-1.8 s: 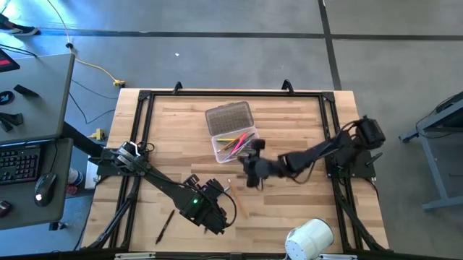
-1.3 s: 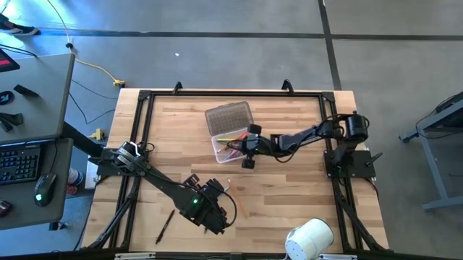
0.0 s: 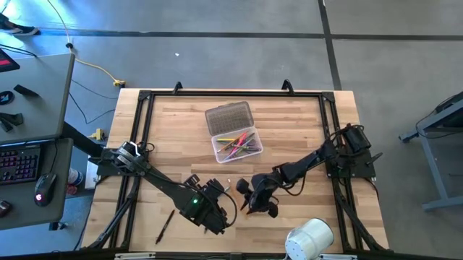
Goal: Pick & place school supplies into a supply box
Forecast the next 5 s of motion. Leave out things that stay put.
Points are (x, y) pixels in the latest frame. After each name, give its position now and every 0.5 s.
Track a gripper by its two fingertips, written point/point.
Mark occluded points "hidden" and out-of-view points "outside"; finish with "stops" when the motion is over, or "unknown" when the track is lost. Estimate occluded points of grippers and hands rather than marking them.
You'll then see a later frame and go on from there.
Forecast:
orange pencil: (238, 199) (238, 199) (238, 199) (239, 194) (241, 188) (243, 182) (243, 181) (242, 181) (242, 181) (240, 169) (237, 154)
robot's left gripper: (211, 193)/(212, 195) (209, 194)/(211, 197) (209, 193)/(211, 196) (210, 192)/(212, 194) (213, 191)/(215, 193) (214, 190)/(216, 192) (217, 185)/(219, 187) stops
robot's right gripper: (246, 215)/(242, 211) (245, 215)/(240, 213) (246, 208)/(242, 205) (241, 193)/(239, 190) (254, 184)/(253, 182) (261, 166)/(260, 164) (263, 171)/(263, 167) (250, 186)/(248, 179) (246, 185)/(245, 179) (245, 181)/(245, 180) (241, 155)/(241, 155)

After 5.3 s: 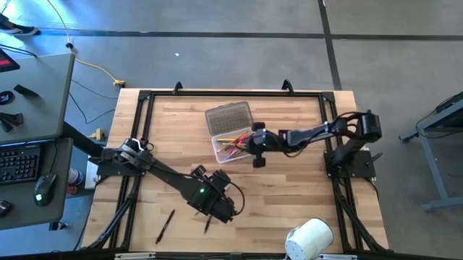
dark pen: (211, 217) (211, 217) (211, 217) (211, 217) (210, 217) (210, 219) (211, 215) (219, 196) (226, 178) (236, 146) (240, 141)
teal pen: (213, 198) (212, 196) (211, 195) hidden hidden (192, 161) stops
robot's left gripper: (218, 181)/(220, 183) (218, 182)/(220, 184) (214, 182)/(216, 184) (211, 170)/(212, 173) (210, 173)/(211, 175) stops
robot's right gripper: (244, 146)/(244, 145) (241, 152)/(240, 148) (234, 194)/(231, 188) (219, 202)/(216, 197) (216, 202)/(213, 197) (216, 214)/(212, 209) (212, 216)/(207, 211) (214, 210)/(213, 209) (222, 178)/(221, 177) (243, 141)/(243, 141) (242, 146)/(242, 141)

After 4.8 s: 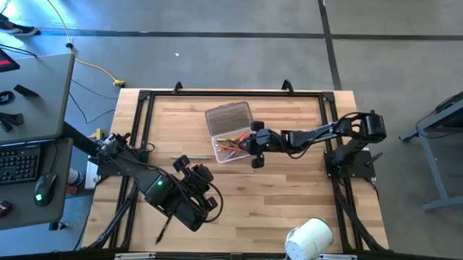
robot's left gripper: (210, 174)/(212, 177) (207, 169)/(209, 172) (182, 139)/(183, 142) (184, 145)/(186, 147) (195, 142)/(196, 144) (198, 146)/(200, 149) (209, 153)/(210, 161) (204, 155)/(206, 162) (198, 156)/(200, 161) (198, 155)/(201, 160) (202, 152)/(205, 158)
robot's right gripper: (241, 146)/(241, 142) (235, 153)/(235, 147) (249, 175)/(248, 170) (261, 187)/(260, 182) stops

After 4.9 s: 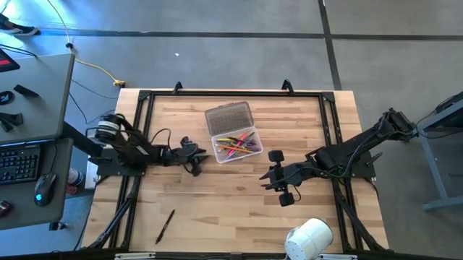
teal pen: (191, 157) (191, 157) (190, 159) (189, 157) hidden hidden (239, 146) stops
robot's left gripper: (201, 153)/(204, 158) (203, 153)/(205, 156) (204, 152)/(204, 153) (204, 146)/(204, 147) (211, 137)/(212, 138) (243, 132)/(244, 134) (256, 135)/(257, 138) (255, 131)/(258, 137) (226, 133)/(228, 142) (210, 162)/(213, 172) (168, 203)/(176, 208)

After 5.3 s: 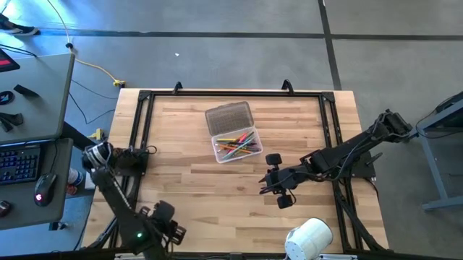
black pen: hidden hidden (166, 226) (170, 222) (174, 218) (186, 208) (200, 196) (215, 184) (217, 187) hidden hidden
robot's left gripper: (167, 218)/(175, 223) (163, 221)/(171, 225) (164, 217)/(171, 222) (166, 215)/(172, 219) (178, 209)/(180, 211) (195, 189)/(197, 190) (213, 176)/(216, 177) (217, 172)/(221, 174) (217, 169)/(222, 173) (224, 173)/(226, 174) (237, 160)/(238, 161)

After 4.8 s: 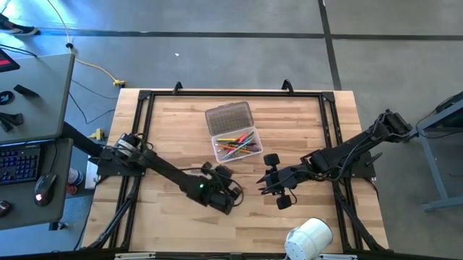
clear plastic supply box with lid: (234, 132) (234, 132) (234, 132) (234, 132) (234, 132) (234, 132) (235, 134) (240, 139) stops
brown pencil: (232, 143) hidden (232, 143) (232, 143) (232, 143) (232, 143) (234, 145) (238, 150) stops
dark pen: (242, 142) hidden hidden (242, 142) (242, 142) (242, 142) (243, 145) (247, 149) stops
teal pen: (239, 148) (239, 148) (239, 148) (239, 148) (239, 148) (239, 148) (239, 150) (241, 157) stops
black pen: hidden hidden (236, 148) (236, 147) (236, 147) (236, 147) (238, 149) (240, 155) stops
robot's left gripper: (231, 171)/(233, 172) (242, 141)/(243, 142) (244, 135)/(247, 138) (235, 117)/(235, 118) (212, 90)/(212, 90) (208, 99)/(208, 99) (213, 108)/(213, 108) (225, 114)/(226, 115) (231, 109)/(231, 109) (225, 102)/(226, 102) (219, 104)/(220, 104)
robot's right gripper: (259, 189)/(258, 184) (261, 195)/(259, 190) (263, 197)/(261, 193) (258, 197)/(256, 193) (250, 182)/(250, 181) (245, 174)/(245, 174) (245, 171)/(245, 171) (248, 170)/(248, 170) stops

